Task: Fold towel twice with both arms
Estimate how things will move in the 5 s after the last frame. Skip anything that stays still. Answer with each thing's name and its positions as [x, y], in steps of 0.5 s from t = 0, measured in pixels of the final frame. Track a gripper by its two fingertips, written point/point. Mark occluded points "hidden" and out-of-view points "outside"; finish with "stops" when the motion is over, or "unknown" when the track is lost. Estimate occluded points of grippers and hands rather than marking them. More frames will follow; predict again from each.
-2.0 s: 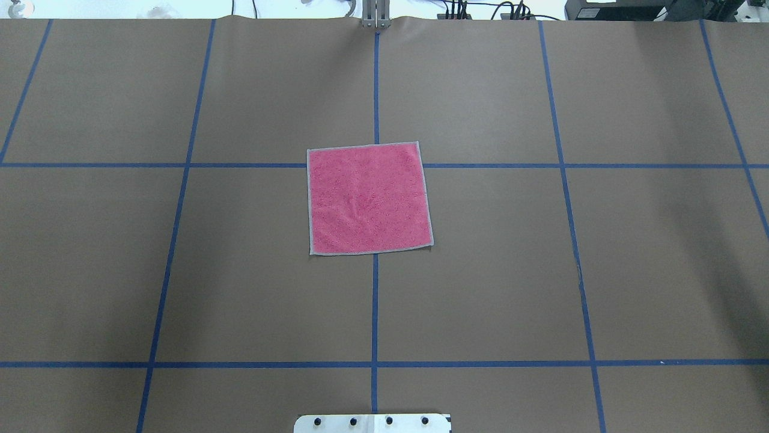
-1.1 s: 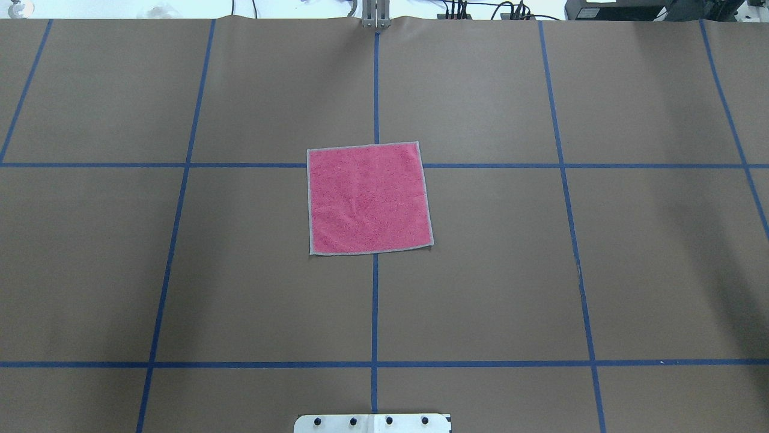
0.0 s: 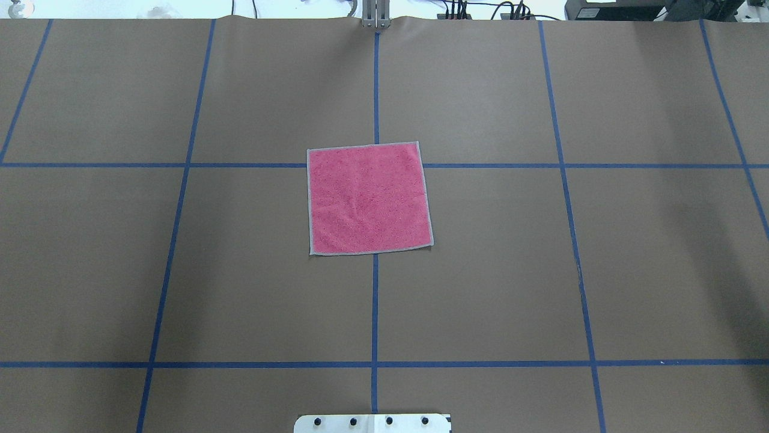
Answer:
robot's left gripper: outside outside outside outside [56, 180]/[100, 158] [168, 198]/[210, 171] [182, 203]/[224, 176] stops
robot's right gripper: outside [713, 186]/[755, 192] [572, 182]/[612, 198] [464, 207]/[502, 230] [426, 212]/[459, 236] [415, 220]/[444, 243] [418, 225]/[442, 243] [420, 227]/[439, 243] [418, 231]/[436, 247] [421, 234]/[433, 245] [429, 237]/[429, 237]

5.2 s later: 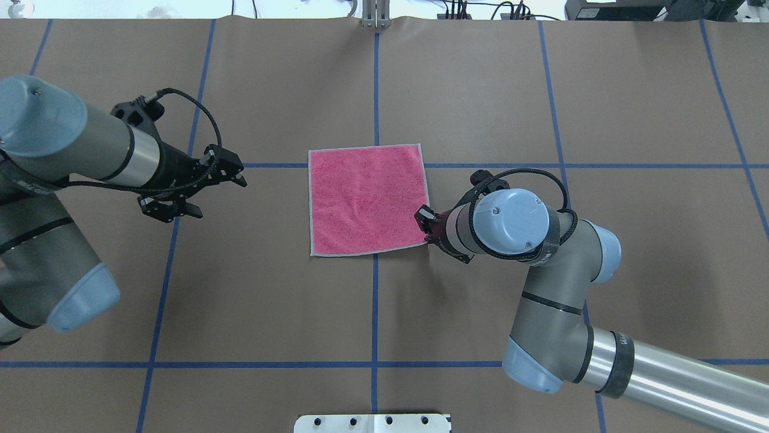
pink and grey towel: [369, 201] [372, 207] [373, 211] [374, 212] [375, 214] [375, 214] [375, 214] [377, 214] [380, 214] [382, 214] [380, 203]
robot's left gripper: [201, 212]/[241, 184] [250, 238]/[288, 209] [286, 256]/[322, 230] [298, 261]/[329, 238] [303, 263]/[330, 244] [307, 262]/[328, 247] [311, 260]/[325, 249] [317, 256]/[320, 254] [325, 253]/[326, 253] [337, 222]/[337, 222] [326, 180]/[326, 180]
robot's right gripper: [430, 238]/[430, 238] [430, 248]/[430, 249] [428, 255]/[428, 255] [428, 256]/[429, 256] [430, 257]/[430, 257] [429, 257]/[430, 257] [429, 257]/[430, 257] [430, 256]/[430, 256] [430, 253]/[430, 253] [435, 243]/[435, 243] [433, 202]/[433, 203]

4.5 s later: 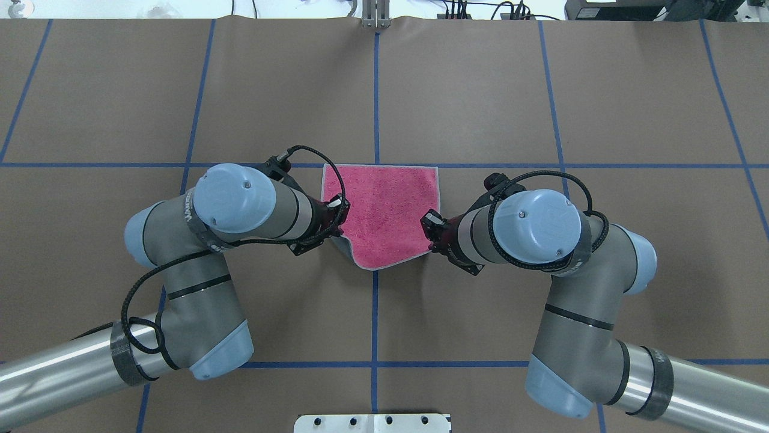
pink and grey towel: [382, 214] [380, 203] [378, 192] [377, 186] stops
robot's left gripper: [337, 225]/[338, 225] [326, 181]/[326, 181] [324, 168]/[324, 168] [325, 166]/[325, 165] [324, 163]/[325, 163] [311, 166]/[328, 145] [305, 166]/[332, 132] stops
robot's right gripper: [435, 244]/[435, 244] [433, 204]/[433, 204] [431, 172]/[431, 173] [427, 163]/[427, 163] [428, 155]/[431, 160] [421, 135]/[441, 164] [420, 135]/[445, 171] [415, 161]/[441, 195] [418, 171]/[444, 201] stops

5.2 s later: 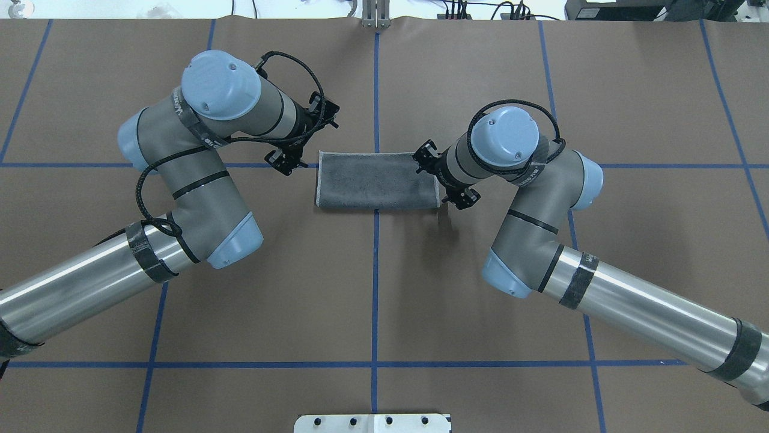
robot's right gripper: [421, 171]/[444, 198] [422, 174]/[442, 197] [429, 185]/[432, 188] [428, 187]/[430, 190] [426, 199]/[430, 204] [424, 182]/[439, 201] [429, 181]/[445, 199] [427, 178]/[440, 193] [432, 187]/[432, 187] [431, 188]/[431, 188] [419, 218]/[419, 218]

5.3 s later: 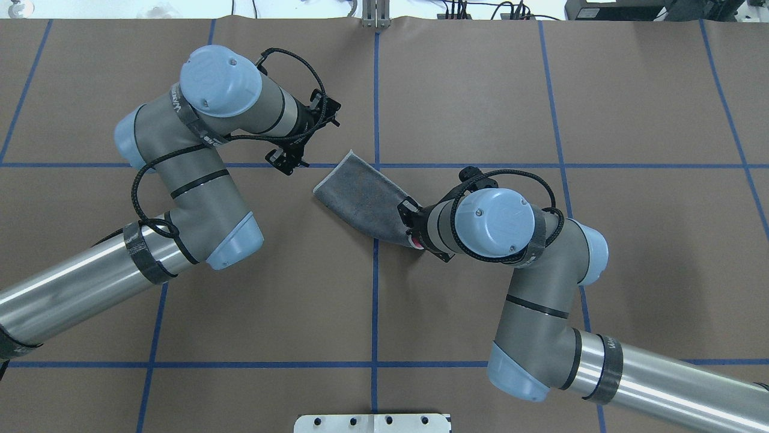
pink and grey towel: [370, 203] [369, 213] [367, 228] [362, 239] stops
robot's left gripper: [306, 162]/[334, 125] [306, 162]/[334, 125] [302, 164]/[330, 127] [289, 170]/[318, 133] [281, 173]/[310, 135] [281, 177]/[311, 139] [296, 211]/[327, 176] [309, 269]/[338, 236] [325, 288]/[345, 265] [332, 306]/[350, 285] [342, 304]/[349, 296]
robot's right gripper: [412, 231]/[412, 232] [401, 247]/[401, 247] [385, 264]/[385, 264] [368, 274]/[368, 274] [355, 278]/[356, 279] [354, 257]/[374, 278] [393, 208]/[427, 242] [409, 186]/[444, 220] [413, 182]/[448, 216] stops

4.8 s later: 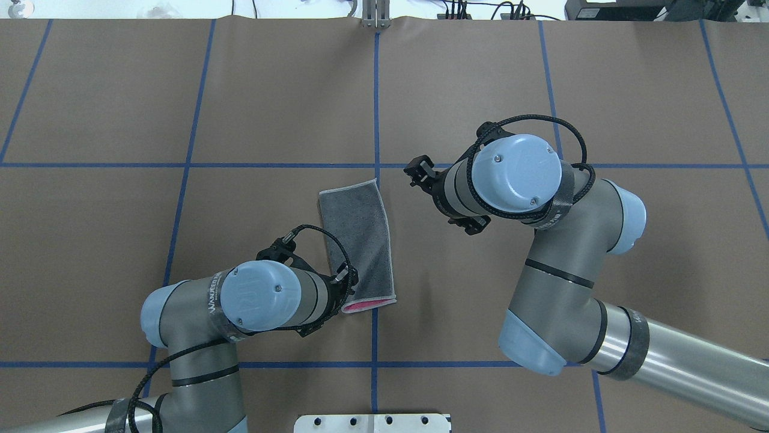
pink and grey towel: [359, 244] [358, 244] [349, 252] [343, 256] stops
robot's left gripper: [336, 309]/[351, 291] [344, 297]/[345, 297] [316, 298]/[316, 297] [304, 305]/[315, 296] [288, 314]/[321, 283] [287, 306]/[318, 279] [288, 297]/[314, 269] [292, 295]/[315, 267] [294, 296]/[315, 269] [295, 298]/[316, 273] [303, 293]/[312, 282]

